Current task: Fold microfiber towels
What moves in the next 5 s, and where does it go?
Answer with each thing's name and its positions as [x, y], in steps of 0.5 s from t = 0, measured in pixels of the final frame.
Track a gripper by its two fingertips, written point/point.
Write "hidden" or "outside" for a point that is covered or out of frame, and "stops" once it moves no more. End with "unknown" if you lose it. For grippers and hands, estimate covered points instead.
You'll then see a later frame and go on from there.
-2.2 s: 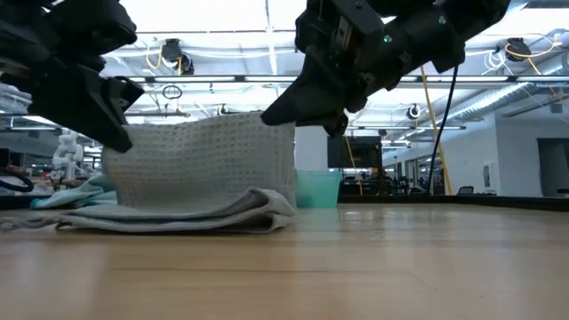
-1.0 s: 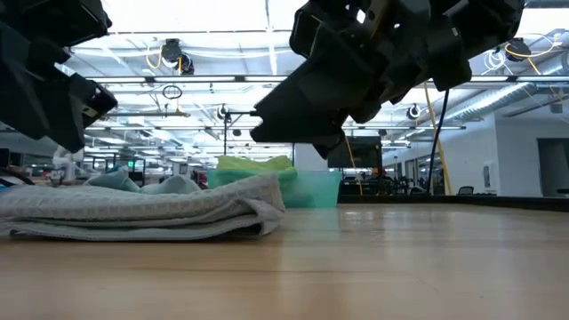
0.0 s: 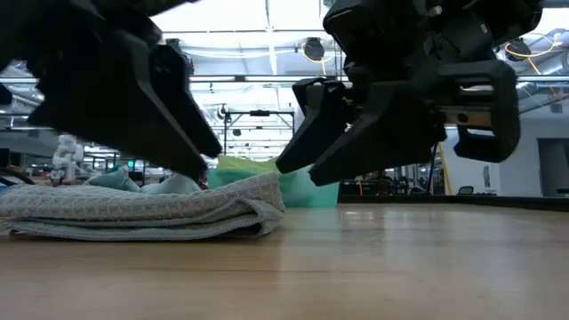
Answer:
gray waffle-weave towel: [142, 210] [150, 211] [157, 211] [170, 211] [191, 207] [220, 192] [225, 185] [235, 178] [245, 154] [246, 127] [254, 133]
robot's left gripper: [220, 153]/[202, 171] [178, 143]/[156, 151] [158, 213]/[139, 235] [177, 219]/[160, 243] [188, 212]/[175, 235] [223, 114]/[222, 123] [242, 161]/[258, 197] [232, 191]/[245, 216] [247, 157]/[247, 158] [242, 99]/[242, 100] [265, 106]/[266, 106]
robot's right gripper: [307, 171]/[281, 163] [291, 207]/[264, 178] [291, 220]/[259, 183] [291, 232]/[260, 198] [286, 225]/[282, 222] [270, 169]/[269, 168] [259, 157]/[259, 157] [262, 156]/[262, 156] [301, 119]/[298, 119] [315, 84]/[312, 87] [298, 106]/[299, 107]

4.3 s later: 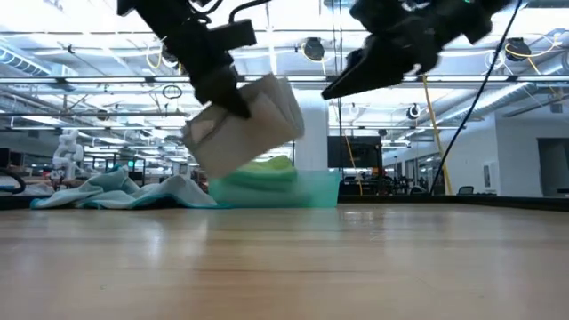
gray waffle-weave towel: [244, 125] [251, 131] [258, 136] [256, 139] [260, 142] [266, 148] [270, 154] [273, 158] [276, 163] [272, 162] [258, 155]
robot's left gripper: [248, 118]/[248, 119] [253, 94]/[254, 95] [266, 125]/[267, 126] [261, 129]/[261, 130] [266, 134]/[267, 135] [268, 152]/[269, 155] [275, 148]/[277, 156] [252, 127]/[253, 132] [249, 138]/[254, 136] [251, 153]/[253, 154] [233, 137]/[233, 137]
robot's right gripper: [327, 92]/[322, 95] [296, 101]/[296, 102] [290, 110]/[290, 110] [273, 136]/[273, 136] [287, 141]/[287, 141] [294, 143]/[294, 143] [311, 143]/[311, 142] [324, 146]/[325, 146] [331, 138]/[331, 138] [334, 147]/[334, 146] [333, 149]/[333, 148]

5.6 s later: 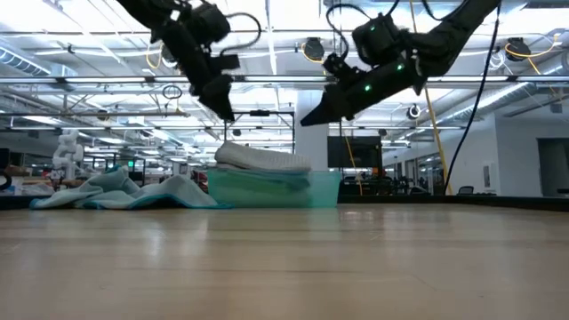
light blue towel with teal trim: [126, 192] [126, 192] [126, 192] [126, 192] [126, 192] [126, 192] [126, 192] [126, 192] [126, 192] [126, 192] [137, 187]
robot's left gripper: [229, 121]/[234, 122] [255, 144]/[256, 145] [246, 168]/[246, 168] [277, 115]/[278, 115] [283, 165]/[283, 165] [278, 178]/[278, 178] [251, 161]/[251, 161] [240, 171]/[240, 171] [206, 152]/[209, 151] [175, 170]/[178, 181] [179, 181]/[179, 181]
robot's right gripper: [301, 123]/[301, 123] [303, 139]/[303, 139] [311, 150]/[311, 150] [324, 141]/[324, 141] [343, 123]/[343, 123] [347, 122]/[347, 122] [348, 125]/[348, 125] [348, 124]/[348, 124] [351, 130]/[351, 130] [351, 125]/[351, 125] [344, 109]/[344, 109]

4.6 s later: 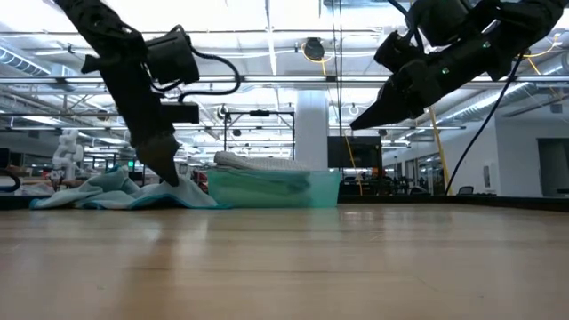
light blue towel with teal trim: [126, 192] [140, 186] [131, 190] [111, 202] [111, 202] [111, 202] [122, 190] [149, 161] [170, 139] [169, 147] [167, 156]
robot's left gripper: [174, 177]/[177, 186] [184, 171]/[184, 171] [135, 156]/[133, 155] [137, 107]/[121, 86] [218, 189]/[211, 204] [223, 217]/[215, 230] [240, 152]/[240, 152] outside outside [215, 9]/[214, 4] [213, 54]/[223, 32]
robot's right gripper: [351, 125]/[351, 125] [338, 103]/[338, 103] [322, 132]/[321, 136] [330, 131]/[327, 135] [335, 137]/[331, 141] [338, 135]/[333, 139] [339, 137]/[335, 141] [316, 36]/[307, 46] [238, 34]/[232, 41] [229, 45]/[228, 45] [226, 50]/[226, 50]

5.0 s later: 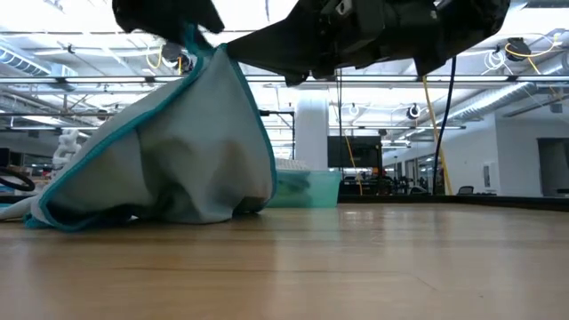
light blue towel with teal trim: [167, 156] [143, 144] [118, 133] [109, 125] [111, 119] [114, 119] [152, 101] [233, 89] [289, 94] [320, 102] [307, 113]
robot's left gripper: [213, 54]/[223, 32] [206, 63]/[207, 62] outside outside outside outside outside outside outside outside outside
robot's right gripper: [226, 50]/[226, 50] [227, 54]/[227, 54] [273, 137]/[264, 134] [279, 204]/[267, 190] [271, 221]/[262, 206] [271, 216]/[270, 215] [309, 79]/[309, 79] outside outside outside outside

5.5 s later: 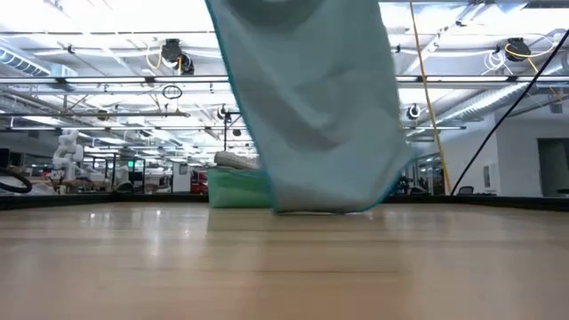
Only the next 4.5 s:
light blue towel with teal trim: [316, 102] [315, 110] [329, 120] [323, 126] [316, 126] [310, 121] [304, 116] [303, 162] [284, 182] [279, 191]
robot's left gripper: outside outside outside outside outside outside outside [111, 79]/[108, 76] [129, 114]/[129, 113] [149, 127]/[148, 126]
robot's right gripper: outside outside outside outside outside outside outside [482, 99]/[482, 99] [422, 132]/[422, 132] [420, 163]/[420, 163]

